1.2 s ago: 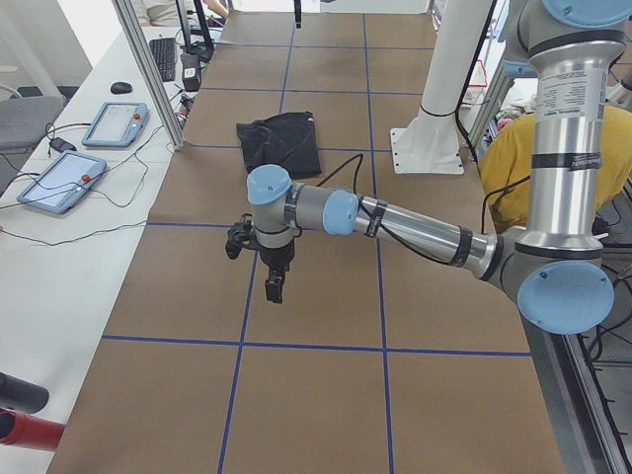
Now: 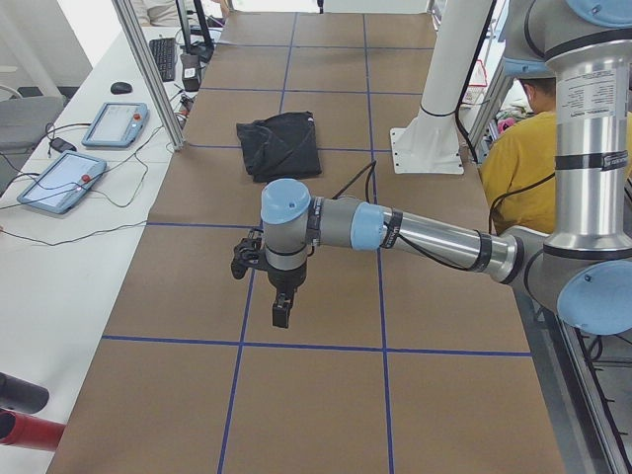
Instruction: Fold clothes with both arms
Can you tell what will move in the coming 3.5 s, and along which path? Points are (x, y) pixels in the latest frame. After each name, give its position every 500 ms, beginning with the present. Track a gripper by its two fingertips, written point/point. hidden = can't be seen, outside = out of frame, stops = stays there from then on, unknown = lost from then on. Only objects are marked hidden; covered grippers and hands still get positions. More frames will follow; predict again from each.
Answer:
robot's left gripper: (283, 325)/(292, 293) (284, 328)/(293, 295) (284, 327)/(293, 294) (290, 325)/(299, 291) (300, 317)/(306, 283) stops
robot's right gripper: (322, 14)/(322, 4) (322, 14)/(323, 4) (328, 8)/outside (332, 3)/outside stops

